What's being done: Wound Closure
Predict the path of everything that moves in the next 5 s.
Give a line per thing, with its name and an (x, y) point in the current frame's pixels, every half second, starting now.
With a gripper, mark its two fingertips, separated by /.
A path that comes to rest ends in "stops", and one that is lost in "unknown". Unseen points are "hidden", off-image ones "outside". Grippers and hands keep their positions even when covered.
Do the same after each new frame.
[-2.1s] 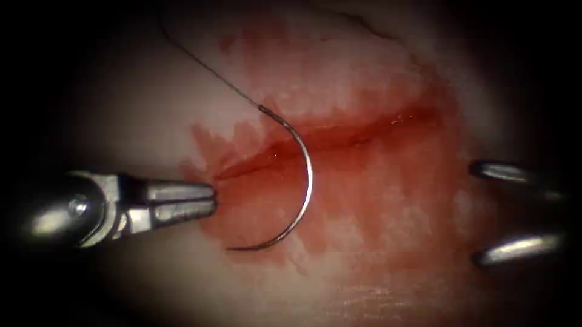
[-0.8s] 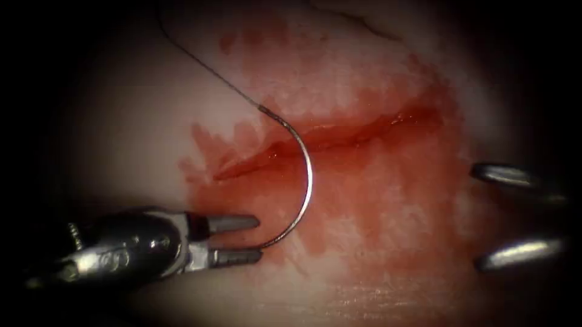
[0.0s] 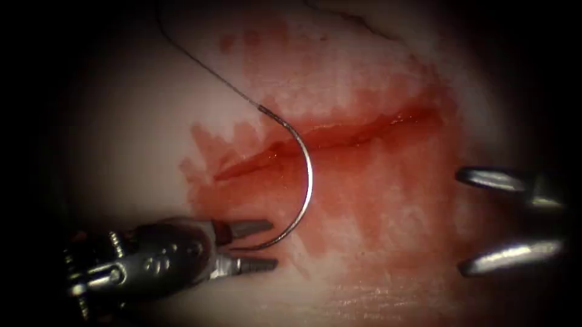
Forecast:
curved suture needle: (284, 182) (292, 183) (321, 180) (362, 198) (387, 210) (398, 222) (396, 220) (392, 199) (383, 196) (365, 213) (343, 233)
left gripper: (273, 225)/(276, 264) (269, 240)/(269, 254) (287, 237)/(287, 249) (316, 244)/(314, 256) (335, 255)/(332, 268) (346, 251)/(342, 267) (330, 220)/(334, 252) (280, 172)/(302, 233) (296, 150)/(322, 209) (312, 161)/(336, 216) (312, 186)/(330, 234)
right gripper: (457, 174)/(459, 268) (447, 175)/(448, 269) (438, 164)/(429, 259) (437, 154)/(424, 243) (425, 161)/(411, 243) (419, 178)/(410, 231) (423, 188)/(420, 211) (433, 171)/(432, 197) (412, 181)/(413, 206) (380, 210)/(382, 233) (355, 238)/(360, 259)

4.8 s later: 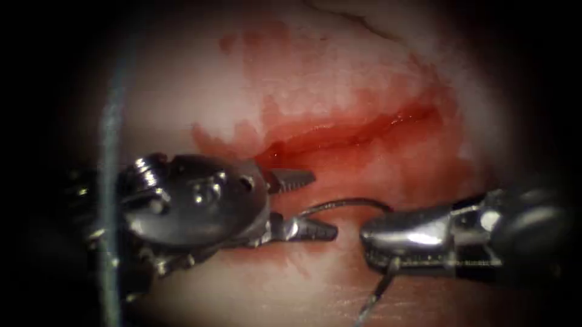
curved suture needle: (347, 229) (336, 239) (326, 250) (346, 211) (364, 177) (378, 174) (393, 171) (406, 174) (421, 163) (404, 138) (333, 119)
left gripper: (316, 177)/(336, 233) (307, 200)/(321, 237) (299, 223)/(306, 242) (310, 202)/(319, 216) (331, 193)/(340, 204) (350, 190)/(360, 200) (369, 187)/(379, 196) (379, 191)/(389, 201) (368, 170)/(387, 196) (326, 148)/(352, 197) (281, 179)/(299, 231)
right gripper: (361, 233)/(366, 253) (346, 247)/(351, 267) (330, 262)/(336, 281) (375, 195)/(394, 289) (439, 104)/(416, 216) (436, 99)/(401, 199) (433, 94)/(387, 183) (432, 112)/(406, 160) (439, 110)/(426, 133) (412, 82)/(402, 105) (320, 62)/(317, 87)

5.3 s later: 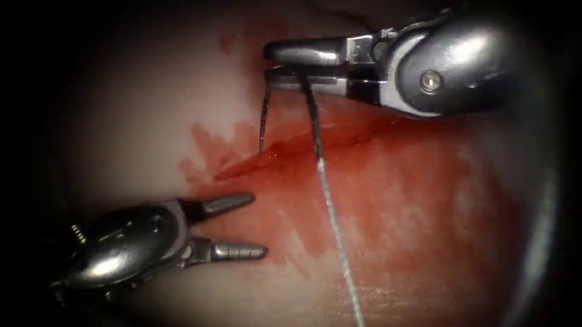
curved suture needle: (291, 107) (281, 86) (276, 79) (269, 95) (267, 124) (264, 153) (268, 154) (273, 156) (274, 159) (270, 171) (267, 178)
left gripper: (254, 197)/(267, 252) (266, 193)/(280, 248) (271, 186)/(286, 241) (272, 182)/(287, 236) (270, 183)/(285, 236) (268, 183)/(283, 235) (269, 185)/(284, 237) stops
right gripper: (265, 50)/(266, 76) (257, 35)/(258, 56) (252, 30)/(254, 49) (244, 46)/(246, 66) (239, 76)/(242, 95) (234, 105)/(237, 124) (239, 110)/(243, 128) (245, 114)/(249, 132) (246, 121)/(250, 138) (241, 134)/(245, 151) (240, 144)/(244, 159)

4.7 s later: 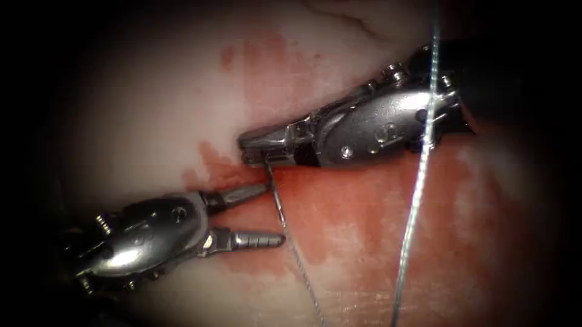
curved suture needle: (267, 177) (269, 173) (276, 146) (271, 118) (264, 107) (247, 98) (245, 101) (243, 103) (240, 105) (238, 106) (235, 107)
left gripper: (270, 188)/(285, 240) (273, 190)/(288, 242) (286, 200)/(301, 251) (289, 202)/(304, 252) stops
right gripper: (238, 141)/(243, 157) (242, 139)/(246, 155) (250, 109)/(253, 128) (247, 79)/(249, 99) (239, 65)/(242, 84) (225, 51)/(226, 70) (220, 53)/(223, 70) (215, 55)/(219, 70) (210, 56)/(214, 70) (205, 57)/(209, 70) (200, 57)/(204, 71)

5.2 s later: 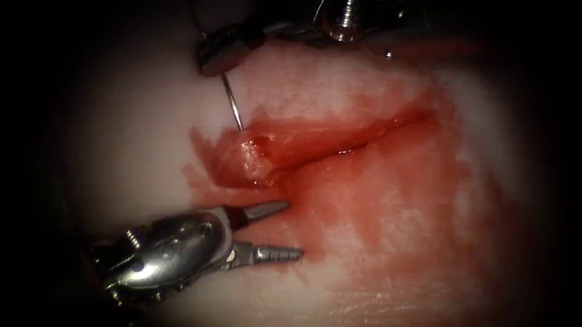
curved suture needle: (234, 107) (238, 128) (243, 154) (252, 178) (258, 166) (253, 158) (253, 159) (260, 206) (267, 186) (265, 171) (264, 167)
left gripper: (289, 205)/(304, 254) (289, 206)/(303, 256) (288, 208)/(301, 259) (286, 208)/(300, 259) (286, 207)/(301, 256) (286, 207)/(300, 257) (286, 208)/(299, 258) (284, 210)/(298, 260) (284, 215)/(294, 268) (271, 215)/(272, 272) (282, 201)/(282, 258)
right gripper: (198, 57)/(202, 71) (204, 83)/(207, 97) (211, 113)/(213, 128) (214, 134)/(223, 165) (212, 99)/(228, 155) (213, 75)/(223, 126) (217, 97)/(222, 121) (225, 151)/(228, 168) (268, 100)/(283, 148) (339, 47)/(358, 106) (339, 63)/(356, 122)

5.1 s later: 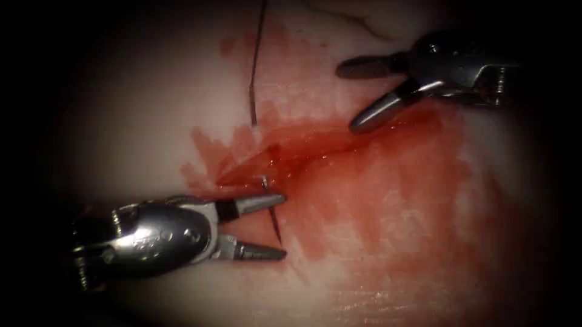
curved suture needle: (264, 167) (261, 170) (260, 167) (260, 165) (261, 168) (262, 171) (267, 177) (266, 186) (262, 223) (239, 278) (211, 289)
left gripper: (286, 197)/(286, 254) (279, 186)/(283, 236) (273, 188)/(279, 225) (271, 192)/(277, 219) (273, 194)/(278, 218) (274, 196)/(279, 218) (281, 202)/(284, 222) (281, 214)/(286, 234) (277, 254)/(281, 271) (250, 310)/(250, 321) (218, 322)/(216, 326)
right gripper: (336, 70)/(352, 128) (330, 74)/(347, 133) (330, 80)/(348, 143) (329, 84)/(348, 150) (324, 86)/(341, 152) (318, 88)/(335, 153) (315, 88)/(331, 153) (312, 90)/(328, 157) (308, 94)/(323, 162) (299, 116)/(309, 163) (291, 145)/(293, 158)

